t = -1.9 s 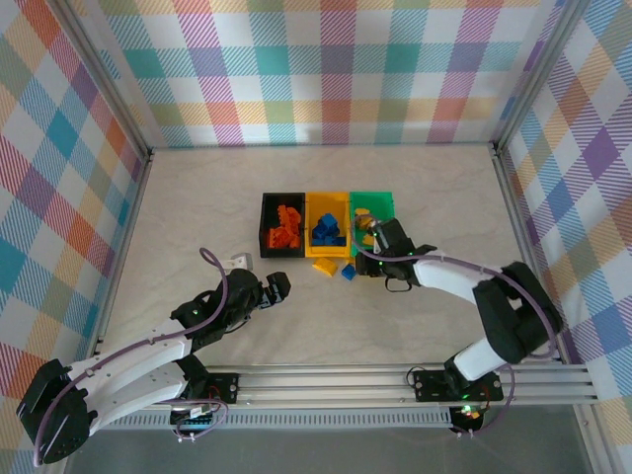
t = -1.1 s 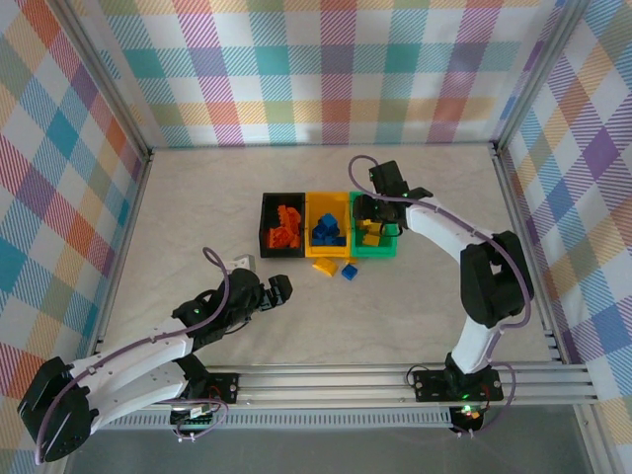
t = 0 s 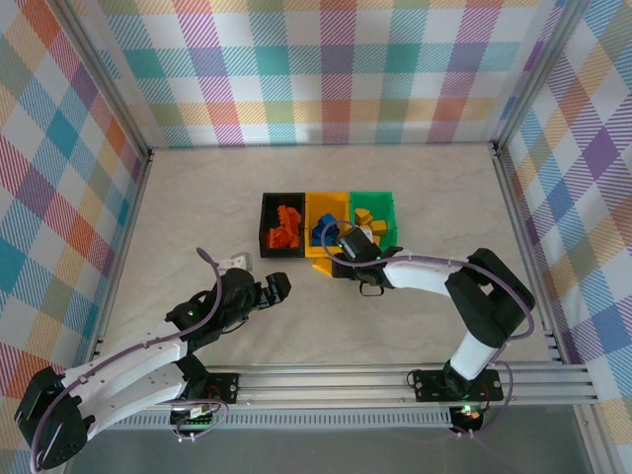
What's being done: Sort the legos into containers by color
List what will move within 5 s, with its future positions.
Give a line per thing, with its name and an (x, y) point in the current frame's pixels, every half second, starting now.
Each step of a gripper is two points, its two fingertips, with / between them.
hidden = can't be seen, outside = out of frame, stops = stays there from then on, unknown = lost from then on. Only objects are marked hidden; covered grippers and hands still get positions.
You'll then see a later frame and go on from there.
blue lego brick: (349, 272) hidden hidden hidden (329, 216) (328, 215) (327, 211) stops
robot's left gripper: (254, 288)/(284, 279) (252, 287)/(281, 277) (251, 287)/(280, 277) (249, 290)/(279, 280) (263, 286)/(288, 278) (279, 277)/(297, 272) (280, 271)/(298, 267) (271, 258)/(291, 253) (266, 259)/(289, 253) (245, 271)/(273, 258) (249, 281)/(278, 268)
robot's right gripper: (340, 265)/(362, 265) (356, 274)/(369, 274) (347, 242)/(358, 241) (322, 215)/(342, 213) (344, 238)/(356, 237) (354, 257)/(363, 256) (353, 242)/(361, 242) (330, 252)/(349, 249) (318, 264)/(338, 257) (313, 272)/(328, 265) (327, 264)/(337, 260)

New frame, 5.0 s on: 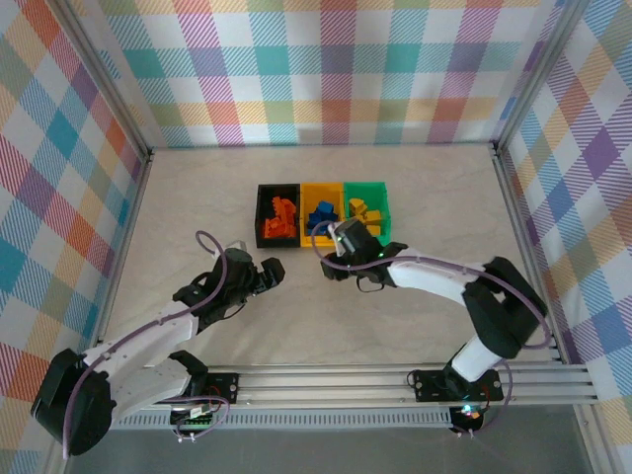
small yellow lego brick: hidden (351, 259) (351, 259) hidden hidden hidden hidden (369, 210) stops
robot's left gripper: (248, 281)/(277, 268) (251, 281)/(280, 269) (249, 280)/(278, 268) (248, 279)/(277, 267) (248, 279)/(276, 267) (248, 279)/(276, 267) (247, 280)/(276, 268) (245, 273)/(275, 260) (206, 227)/(242, 218) (194, 238)/(228, 234) (193, 237)/(226, 231)
robot's right gripper: (326, 265)/(336, 261) (351, 206)/(363, 206) (347, 226)/(372, 225) (343, 264)/(368, 261) (349, 257)/(362, 255) (352, 247)/(364, 246) (364, 205)/(375, 205) (356, 194)/(389, 196) (375, 219)/(409, 222) (394, 225)/(430, 229) (428, 234)/(463, 237)

